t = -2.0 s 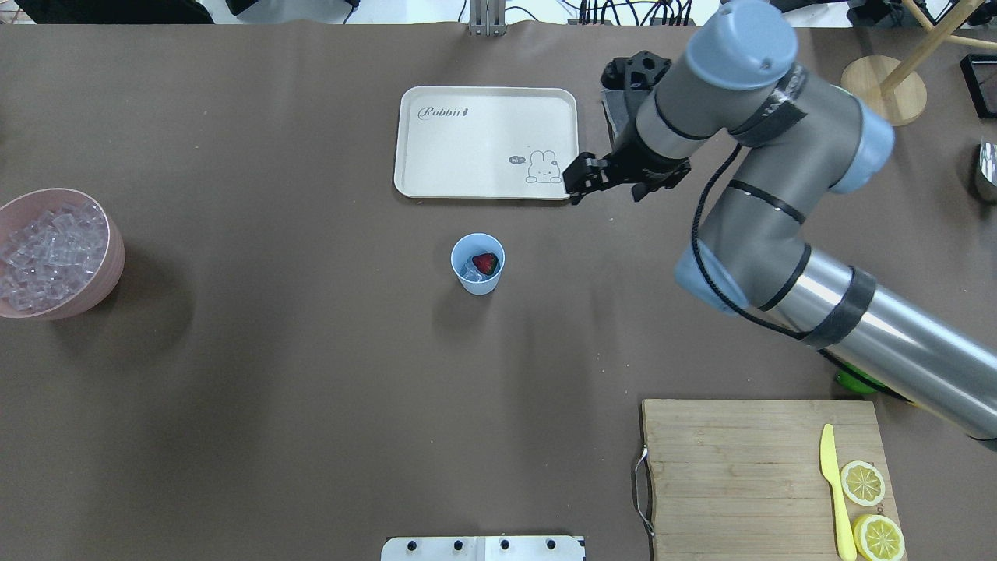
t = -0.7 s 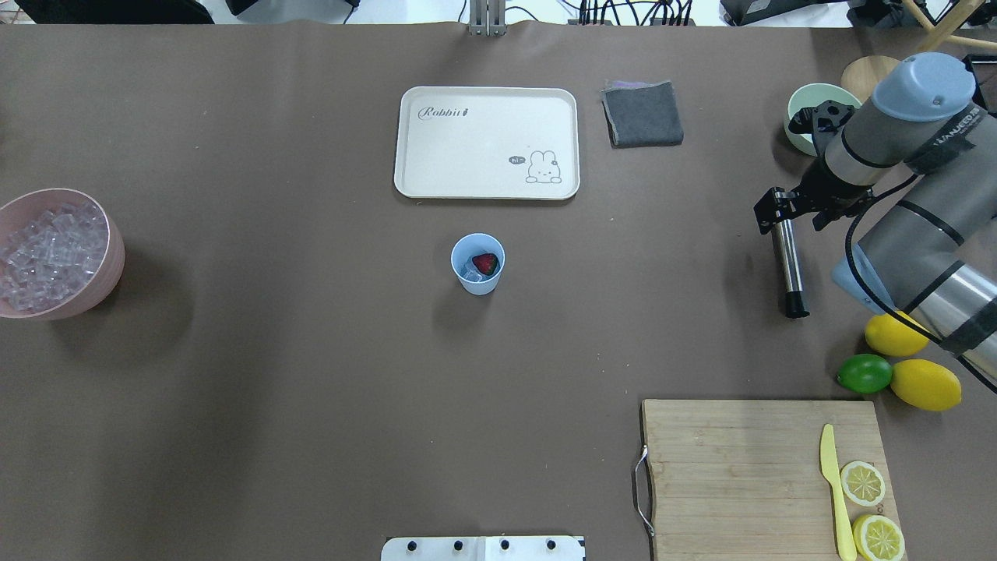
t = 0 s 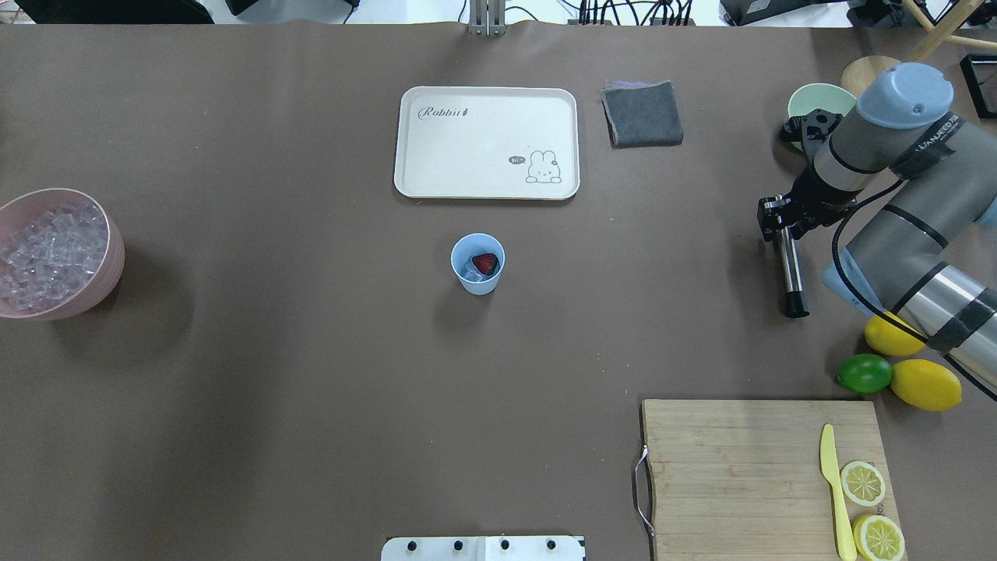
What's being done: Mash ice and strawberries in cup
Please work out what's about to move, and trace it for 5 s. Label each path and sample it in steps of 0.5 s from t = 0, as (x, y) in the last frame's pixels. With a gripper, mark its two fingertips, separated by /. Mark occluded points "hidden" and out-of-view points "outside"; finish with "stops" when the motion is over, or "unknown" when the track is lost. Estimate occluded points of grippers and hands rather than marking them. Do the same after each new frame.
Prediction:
steel muddler with black tip: (788, 257) (778, 241) (721, 203) (619, 175) (530, 205) (501, 197) (498, 194) (486, 206) (480, 213) (477, 218) (474, 222)
robot's right gripper: (762, 239)/(793, 237) (761, 227)/(777, 226) (717, 180)/(735, 176) (598, 155)/(617, 150) (508, 190)/(528, 184) (488, 177)/(509, 172) (492, 170)/(514, 165) (474, 191)/(495, 185) (462, 198)/(483, 193) (462, 204)/(483, 198) (459, 209)/(479, 202)

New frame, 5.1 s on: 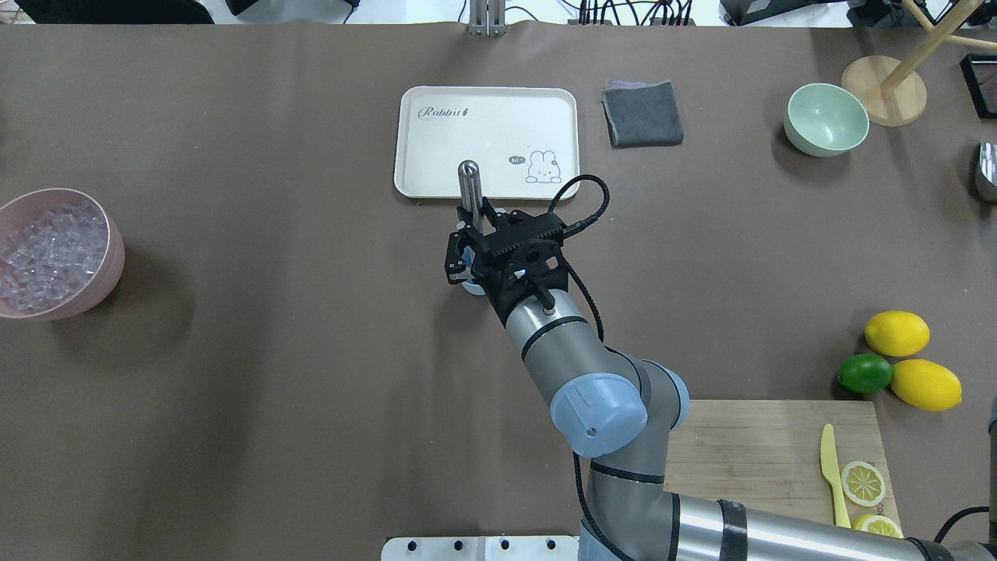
steel muddler with black tip: (474, 223) (474, 216) (468, 199) (469, 210) (467, 218) (473, 217) (542, 187) (611, 157) (682, 135) (762, 194) (795, 220)
robot's right gripper: (459, 209)/(479, 202) (459, 200)/(479, 193) (450, 184)/(471, 175) (453, 194)/(473, 186) (452, 202)/(471, 194) (450, 204)/(469, 195) (446, 169)/(466, 160) (524, 119)/(543, 111) (667, 115)/(685, 112) (747, 181)/(764, 180) (783, 207)/(800, 205)

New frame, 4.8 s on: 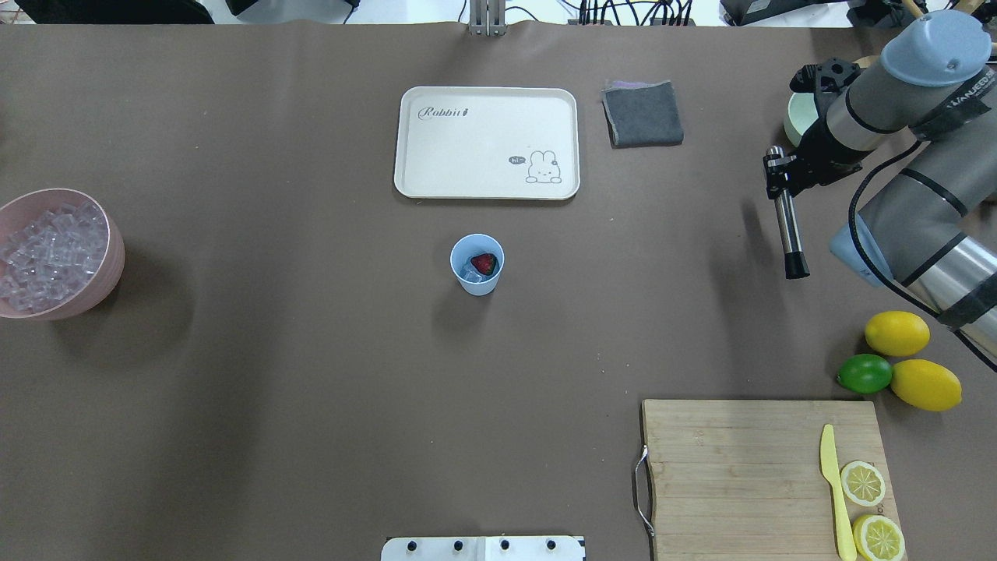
steel muddler with black tip: (787, 212) (805, 230) (805, 238) (802, 244) stops
robot's right gripper: (769, 196)/(786, 195) (788, 216)/(804, 215) (797, 228)/(813, 228) (813, 214)/(856, 214) (937, 183)/(990, 188) outside outside outside outside stops

